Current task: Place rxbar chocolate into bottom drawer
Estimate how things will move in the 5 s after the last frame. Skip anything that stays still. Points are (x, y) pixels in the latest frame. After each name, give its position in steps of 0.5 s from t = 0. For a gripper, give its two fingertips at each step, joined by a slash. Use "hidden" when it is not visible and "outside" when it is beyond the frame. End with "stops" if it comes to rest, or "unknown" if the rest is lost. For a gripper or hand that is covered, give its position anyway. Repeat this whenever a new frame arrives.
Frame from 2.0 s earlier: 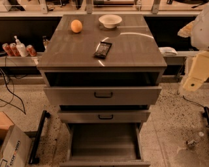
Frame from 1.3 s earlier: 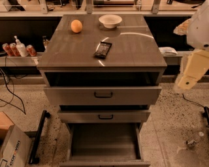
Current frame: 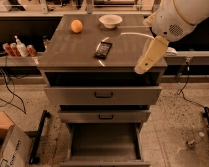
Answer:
white robot gripper with yellow fingers: (138, 71)/(144, 23) (126, 68)/(132, 25) (118, 66)/(123, 27) (114, 64)/(120, 28) (111, 62)/(116, 30) (109, 64)/(115, 31) (104, 65)/(113, 32) (102, 63)/(111, 33) (100, 62)/(110, 34) (99, 60)/(109, 34) (98, 59)/(108, 35)

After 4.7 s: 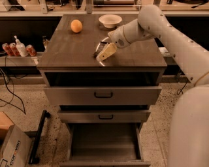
black chocolate rxbar: (103, 50) (103, 50) (103, 50) (102, 51) (101, 51) (101, 52) (100, 48) (95, 37) (91, 30) (91, 33) (93, 42)
white robot gripper with yellow fingers: (99, 59)/(108, 34) (98, 59)/(107, 36) (98, 59)/(103, 41) (98, 58)/(101, 43) (98, 57)/(99, 44) (98, 56)/(99, 45) (96, 53)/(98, 40) (92, 44)/(93, 27) (88, 38)/(88, 18) (88, 42)/(87, 21) (91, 51)/(90, 31)

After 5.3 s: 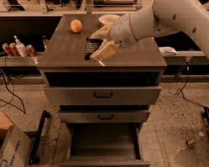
black chocolate rxbar: (94, 49) (95, 64) (99, 79) (103, 94) (108, 108) (108, 110) (106, 114) (108, 119) (109, 123) (111, 127) (112, 130)
white robot gripper with yellow fingers: (92, 57)/(91, 38) (93, 73)/(91, 52) (96, 88)/(95, 67) (100, 103)/(101, 81) (104, 117)/(107, 96) (103, 119)/(106, 97) (102, 123)/(104, 102) (103, 128)/(106, 107) (105, 131)/(108, 113) (106, 135)/(109, 118) (107, 137)/(111, 121)

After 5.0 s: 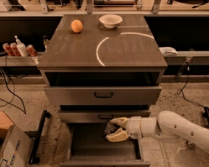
black chocolate rxbar: (112, 130) (114, 133) (113, 134) (110, 135) (107, 136) (107, 137) (107, 137) (107, 137) (106, 138) (105, 140) (105, 142)
white robot gripper with yellow fingers: (107, 137)/(111, 121) (110, 139)/(113, 124) (108, 140)/(112, 126) (105, 141)/(109, 127) (103, 142)/(107, 128) (103, 142)/(107, 129) (103, 142)/(107, 130) (103, 142)/(107, 131) (102, 142)/(106, 131) (102, 144)/(105, 133) (102, 146)/(106, 136)

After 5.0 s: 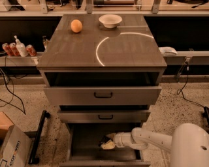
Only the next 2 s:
black chocolate rxbar: (105, 142) (106, 143) (106, 144) (107, 146) (108, 147)
white robot gripper with yellow fingers: (102, 146)/(106, 136) (103, 147)/(107, 137) (104, 148)/(108, 139) (104, 150)/(109, 141) (104, 151)/(109, 143)

